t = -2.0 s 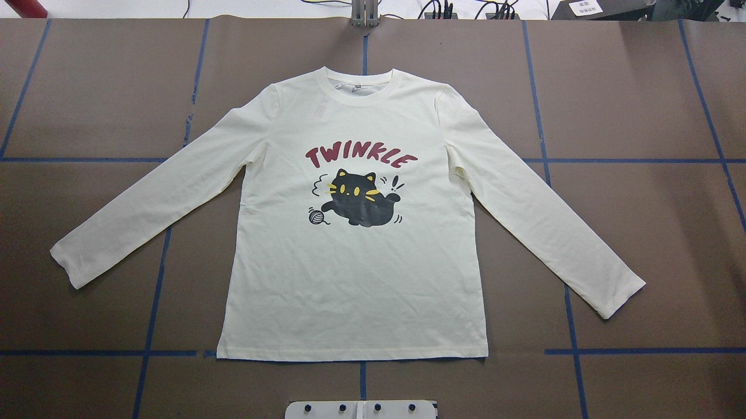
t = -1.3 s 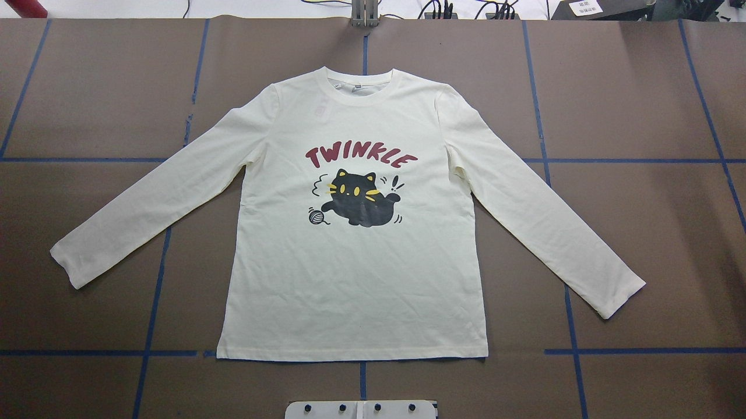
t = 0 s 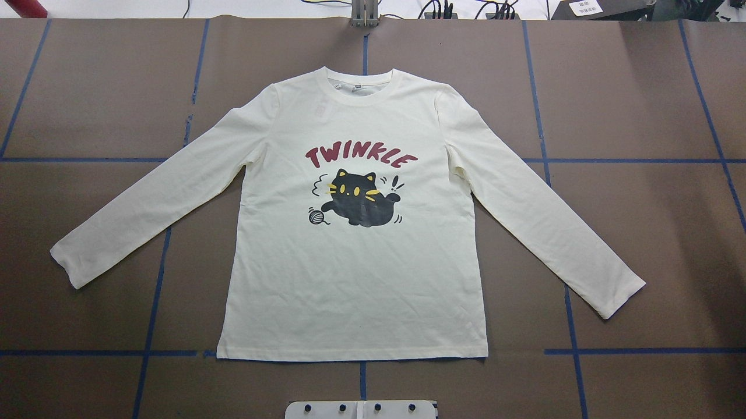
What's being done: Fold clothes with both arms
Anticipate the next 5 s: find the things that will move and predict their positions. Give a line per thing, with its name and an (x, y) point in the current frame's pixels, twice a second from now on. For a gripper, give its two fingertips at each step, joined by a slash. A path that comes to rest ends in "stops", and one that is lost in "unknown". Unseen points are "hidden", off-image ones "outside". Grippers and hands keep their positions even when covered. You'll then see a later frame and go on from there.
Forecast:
robot's right gripper: outside (675, 178)/(710, 177) (623, 235)/(652, 239) (629, 261)/(655, 264) (630, 272)/(657, 274) (629, 277)/(652, 278) (626, 279)/(646, 281) (626, 276)/(626, 276) (612, 245)/(613, 245) (561, 183)/(562, 184) (499, 107)/(500, 107)

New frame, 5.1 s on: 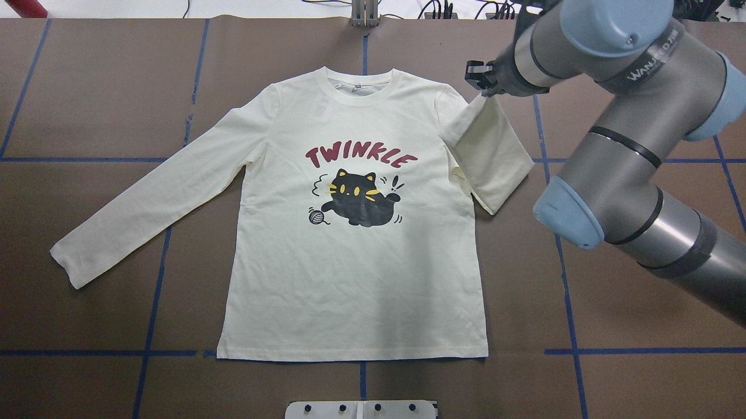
robot's left gripper: outside outside outside outside outside outside outside outside/(3, 176) (3, 208)/(36, 234) (47, 247)/(77, 274) (60, 261)/(86, 286)
robot's right gripper: (481, 89)/(482, 89) (383, 61)/(384, 61) (307, 113)/(308, 113) (258, 120)/(259, 120) (242, 116)/(251, 117) (230, 97)/(275, 103) (288, 69)/(339, 70) (416, 76)/(465, 67) (519, 97)/(564, 82) (540, 105)/(585, 89) (542, 105)/(586, 90)

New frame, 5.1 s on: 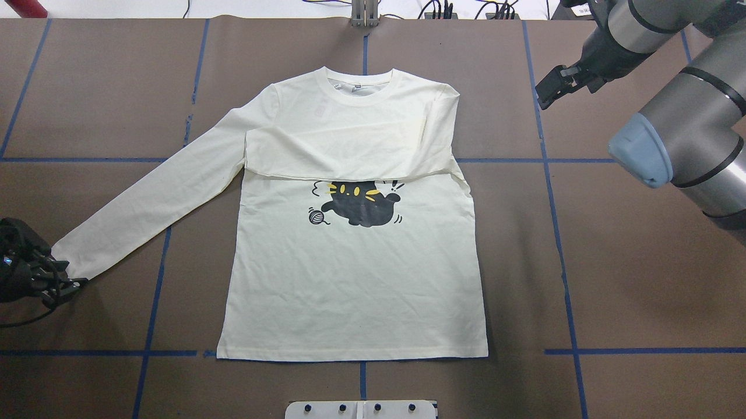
white long-sleeve cat shirt: (333, 218) (334, 217) (338, 215) (343, 213) (349, 214) (354, 217) stops
robot's left gripper: (63, 263)/(86, 285) (78, 272)/(79, 273) (85, 207)/(86, 208) (139, 121)/(139, 121) (222, 56)/(222, 57) (337, 54)/(338, 54) (392, 129)/(393, 129) (408, 139)/(409, 139) (423, 138)/(429, 140) (412, 131)/(446, 139) (340, 100)/(381, 113)
robot's right gripper: (542, 105)/(586, 90) (541, 105)/(586, 90) (544, 107)/(589, 92) (546, 106)/(591, 91) (549, 103)/(594, 88) (550, 102)/(596, 88) (551, 103)/(596, 88) (551, 103)/(596, 88) (550, 103)/(596, 88) (547, 103)/(592, 88) (503, 118)/(547, 106)

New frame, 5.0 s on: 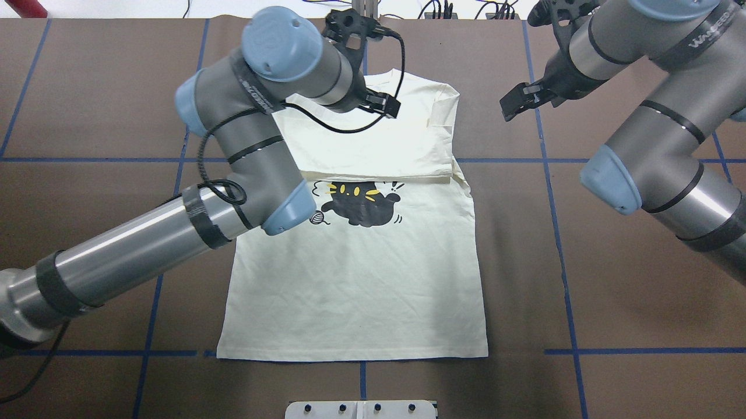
robot's left gripper: (343, 100)/(385, 114) (255, 123)/(297, 136) (227, 203)/(268, 199) (235, 280)/(263, 273) (222, 324)/(249, 319) (217, 343)/(242, 340) (217, 347)/(238, 344) (219, 351)/(237, 348) (228, 350)/(229, 350) (234, 350)/(234, 350) (243, 349)/(243, 349)
robot's right gripper: (505, 117)/(549, 104) (466, 158)/(513, 157) (455, 238)/(503, 248) (452, 285)/(495, 301) (461, 295)/(502, 312) (460, 300)/(501, 316) (459, 301)/(501, 318) (458, 303)/(500, 319) (457, 305)/(499, 321) (459, 327)/(496, 343) (475, 346)/(505, 358)

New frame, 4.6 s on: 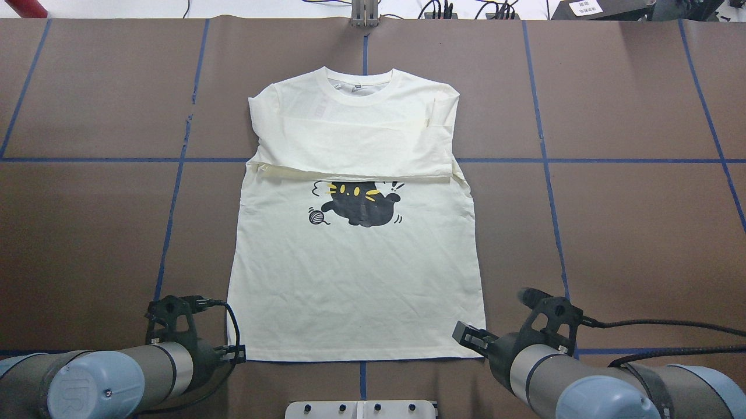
white long-sleeve cat shirt: (356, 219) (356, 219) (357, 219) (357, 219) (357, 219) (357, 219) (358, 220) (357, 222) (350, 237) (343, 251) (340, 201)
robot's left gripper: (235, 350)/(235, 350) (243, 349)/(244, 349) (245, 349)/(245, 349) (245, 350)/(245, 350) (245, 349)/(246, 349) (245, 350)/(246, 350) (245, 350)/(246, 350) (245, 355)/(245, 355) (215, 376)/(215, 376) (199, 320)/(199, 320) (182, 224)/(182, 224)
robot's right gripper: (462, 330)/(497, 345) (476, 347)/(506, 359) (475, 351)/(501, 361) (477, 352)/(498, 360) (476, 352)/(497, 360) (478, 352)/(495, 358) (486, 352)/(486, 352) (482, 341)/(483, 341) (508, 352)/(508, 352) (500, 318)/(500, 318) (495, 214)/(496, 214)

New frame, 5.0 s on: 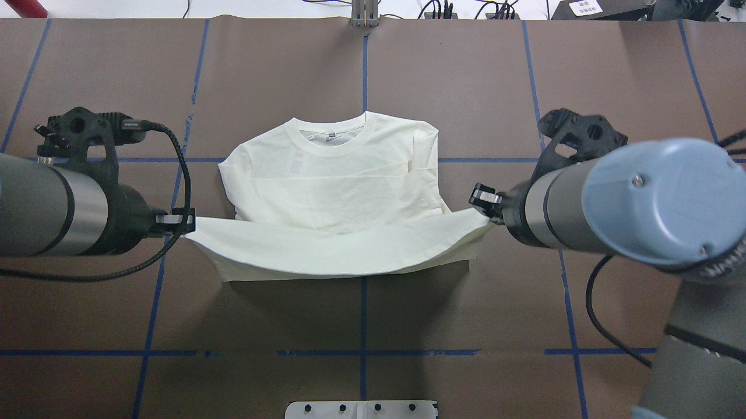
robot's left gripper: (182, 227)/(182, 227) (205, 169)/(206, 169) (221, 139)/(222, 139) (221, 134)/(222, 134) (217, 131)/(234, 134) (189, 148)/(234, 156) (189, 205)/(224, 207) (205, 242)/(227, 242) (215, 257)/(235, 257) (223, 264)/(231, 265) (226, 263)/(226, 263)
robot's right gripper: (495, 219)/(495, 219) (481, 131)/(481, 131) (449, 110)/(449, 110) (444, 116)/(444, 116) (432, 112)/(446, 117) (422, 103)/(464, 110) stops

